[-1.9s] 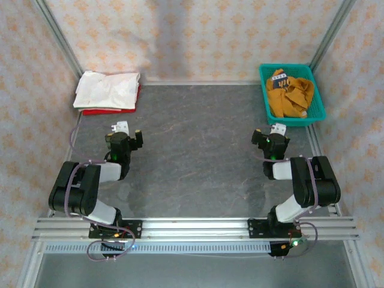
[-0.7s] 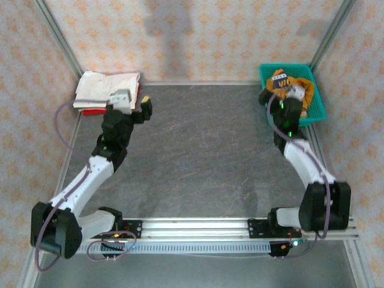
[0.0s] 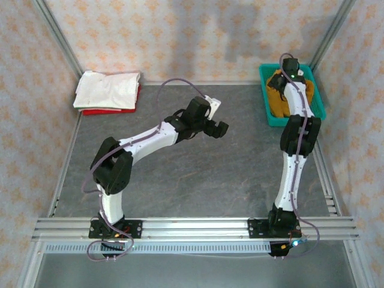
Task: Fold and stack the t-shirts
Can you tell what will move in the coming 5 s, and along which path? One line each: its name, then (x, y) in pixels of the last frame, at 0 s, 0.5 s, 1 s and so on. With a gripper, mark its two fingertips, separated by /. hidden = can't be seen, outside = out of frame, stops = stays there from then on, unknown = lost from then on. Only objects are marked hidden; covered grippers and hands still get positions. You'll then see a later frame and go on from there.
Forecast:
orange t-shirt: (289, 95) (288, 95) (287, 91) (273, 59) (239, 83) (216, 119) (213, 127) (213, 126) (217, 123) (220, 120) (212, 120)
robot's left gripper: (207, 115)/(225, 125) (198, 123)/(217, 131) (190, 116)/(210, 124) (181, 115)/(202, 123) (159, 116)/(182, 123) (149, 124)/(171, 128) (181, 137)/(197, 144) (180, 140)/(180, 140) (173, 128)/(187, 133) (195, 132)/(210, 143) (187, 126)/(187, 127)
robot's right gripper: (275, 85)/(290, 95) (275, 96)/(281, 99) (280, 87)/(281, 88) (285, 46)/(286, 47) (242, 68)/(243, 69) (230, 113)/(239, 118) (221, 123)/(230, 126) (224, 122)/(224, 122) (228, 99)/(228, 99) (213, 90)/(213, 90) (224, 84)/(224, 84)

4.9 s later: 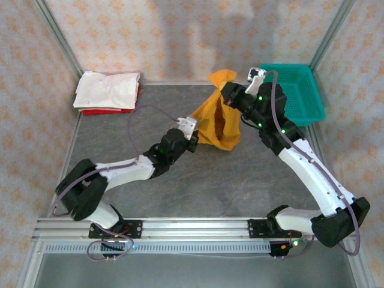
orange t-shirt: (218, 118) (186, 130) (186, 134) (195, 140) (196, 145) (196, 145) (194, 145) stops
robot's left gripper: (196, 128)/(196, 128) (152, 122)/(152, 122) (157, 107)/(157, 107) (153, 104)/(168, 109) (183, 144)/(195, 149) (187, 149)/(188, 149) (152, 118)/(152, 118) (142, 120)/(142, 120) (142, 123)/(142, 123) stops
robot's right gripper: (222, 84)/(222, 84) (225, 88)/(225, 88) (244, 81)/(244, 81) (233, 83)/(242, 87) (235, 116)/(244, 120) (234, 115)/(243, 118) (226, 104)/(235, 108) (221, 114)/(228, 117) (224, 119)/(231, 122) (228, 119)/(236, 123) (228, 120)/(231, 121)

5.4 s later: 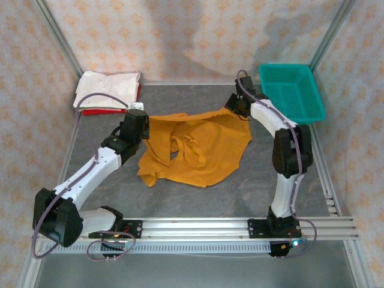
orange t-shirt: (193, 146) (190, 137) (194, 146) (165, 169) (128, 178) stops
robot's left gripper: (137, 121)/(137, 121) (123, 110)/(123, 110) (99, 113)/(99, 113) (108, 78)/(108, 78) (118, 112)/(118, 112) (106, 112)/(106, 112) (107, 121)/(107, 121) stops
robot's right gripper: (233, 107)/(233, 107) (253, 88)/(253, 88) (320, 99)/(320, 99) (301, 42)/(301, 42) (214, 108)/(219, 109) (165, 182)/(170, 180) (156, 204)/(161, 203) (155, 204)/(156, 204) (156, 187)/(160, 186) (152, 201)/(158, 200) (155, 198)/(155, 198)

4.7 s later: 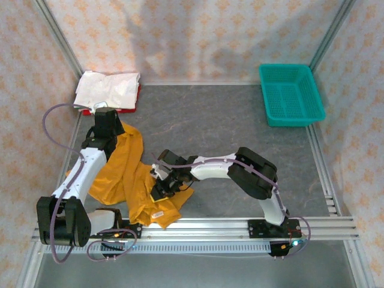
orange t-shirt: (128, 179) (132, 176) (139, 171) (157, 160) (175, 149) (190, 140) (193, 140) stops
robot's left gripper: (108, 122)/(108, 122) (108, 122)/(108, 122) (98, 116)/(98, 116) (91, 107)/(91, 107) (96, 107)/(96, 107) (102, 80)/(102, 80) (129, 91)/(130, 91) (120, 84)/(136, 80) (154, 136)/(165, 136) (220, 168)/(232, 182) (220, 177)/(226, 187)
robot's right gripper: (153, 201)/(156, 201) (156, 190)/(156, 190) (198, 149)/(198, 149) (251, 107)/(251, 107) (302, 96)/(302, 96) (303, 70)/(303, 70) (247, 54)/(247, 54) (231, 59)/(248, 59) (238, 121)/(254, 124) (260, 131)/(274, 140) (265, 127)/(278, 137)

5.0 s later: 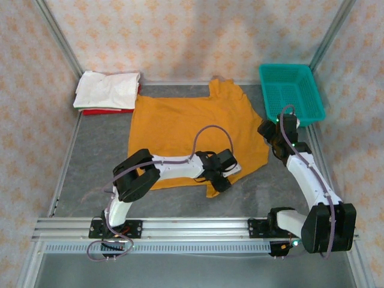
orange t-shirt: (194, 140) (193, 135) (189, 129) (189, 129) (189, 129) (189, 129) (195, 134) (200, 138) (203, 140) stops
robot's left gripper: (220, 177)/(225, 186) (216, 157)/(216, 158) (196, 121)/(204, 125) (170, 137)/(181, 140) (159, 153)/(170, 154) (155, 159)/(167, 161) (147, 161)/(158, 162) (142, 157)/(153, 158) (149, 162)/(160, 161) (139, 166)/(146, 163) (160, 164)/(160, 164)
robot's right gripper: (265, 127)/(278, 137) (258, 131)/(271, 140) (245, 132)/(258, 139) (218, 145)/(225, 147) (218, 143)/(224, 145) (221, 146)/(222, 146) (233, 142)/(233, 142) (271, 156)/(276, 159) (260, 155)/(269, 159) (242, 135)/(251, 139) (234, 127)/(242, 131)

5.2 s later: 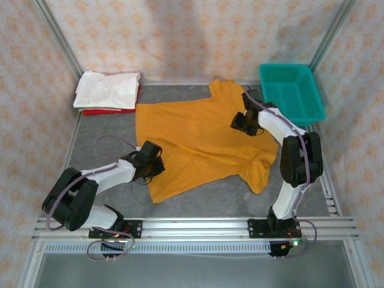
orange t-shirt: (205, 140) (196, 141) (190, 141) (190, 141) (190, 141) (193, 145) stops
robot's left gripper: (159, 168)/(159, 168) (133, 162)/(133, 162) (132, 162)/(132, 162) (132, 160)/(132, 160) (133, 163)/(133, 163) (131, 166)/(137, 163) (119, 185)/(130, 177) (116, 195)/(128, 186) (120, 190)/(122, 189) (122, 182)/(122, 182) (125, 183)/(125, 183)
robot's right gripper: (235, 127)/(243, 131) (239, 134)/(249, 138) (242, 169)/(249, 173) (235, 183)/(239, 185) (239, 182)/(239, 182) (244, 178)/(253, 182) (232, 162)/(240, 164) (239, 166)/(247, 168) (240, 174)/(248, 177) (249, 189)/(258, 194) (247, 198)/(258, 206)

